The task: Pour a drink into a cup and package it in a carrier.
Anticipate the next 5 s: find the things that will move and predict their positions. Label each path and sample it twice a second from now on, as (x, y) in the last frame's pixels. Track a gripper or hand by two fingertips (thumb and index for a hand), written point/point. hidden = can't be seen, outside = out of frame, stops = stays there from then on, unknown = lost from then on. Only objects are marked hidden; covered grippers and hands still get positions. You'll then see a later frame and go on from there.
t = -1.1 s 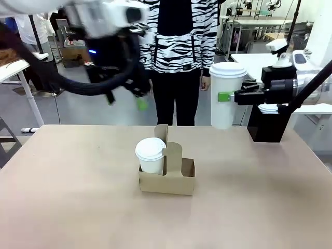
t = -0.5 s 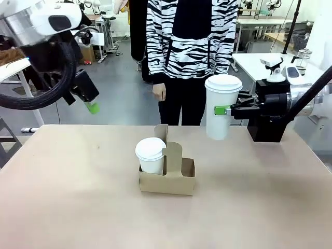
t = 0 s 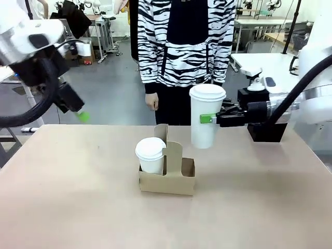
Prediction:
white lidded paper cup: (206, 116) (189, 126) (186, 136) (189, 144) (187, 151) (185, 157) (184, 161) stops
hand on the left: (157, 108)/(154, 110) (145, 118)/(142, 120) (138, 122)/(134, 124) (139, 125)/(135, 128) (145, 124)/(141, 128) (155, 124)/(151, 127) stops
hand on the right: (212, 100)/(215, 103) (207, 108)/(209, 111) (205, 113)/(207, 117) (205, 117)/(206, 121) (208, 119)/(209, 123) (217, 121)/(218, 125) (220, 123)/(222, 126) (217, 124)/(219, 127) (215, 124)/(217, 127) stops
robot's left gripper: (87, 120)/(70, 110) (72, 139)/(66, 126) (68, 145)/(66, 134) stops
robot's right gripper: (199, 109)/(202, 117) (177, 119)/(182, 129) (177, 131)/(185, 140) (179, 139)/(188, 148) (176, 145)/(185, 155) (175, 154)/(185, 165) (175, 156)/(186, 168) (186, 146)/(195, 161) (217, 133)/(223, 148) (284, 125)/(277, 136) (299, 132)/(290, 139)

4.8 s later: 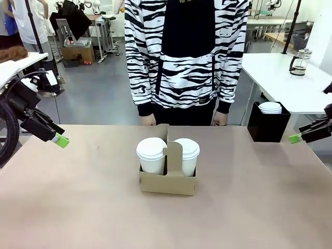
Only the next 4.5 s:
white lidded paper cup: (185, 162) (185, 162) (185, 162) (186, 161) (189, 147) (216, 93) (269, 63) (308, 64) hidden hidden
white lidded paper cup: (152, 160) (152, 160) (152, 160) (153, 159) (158, 143) (201, 92) (255, 63) (289, 64) (301, 66) (301, 66)
brown cardboard cup carrier: (168, 167) (168, 167) (168, 167) (169, 167) (172, 152) (207, 99) (261, 69) (298, 66) (306, 67) (306, 67)
hand on the left: (155, 125)/(151, 129) (156, 124)/(152, 128) (160, 118)/(156, 124) (169, 120)/(163, 126) (180, 119)/(174, 123) (218, 66)/(213, 71) (272, 42)/(268, 45) (311, 42)/(309, 45) (323, 47)/(325, 48) (285, 74)/(280, 79)
hand on the right: (213, 125)/(216, 127) (215, 124)/(217, 127) (214, 124)/(216, 126) (206, 116)/(208, 119) (197, 103)/(199, 106) (195, 95)/(195, 97) outside outside outside outside

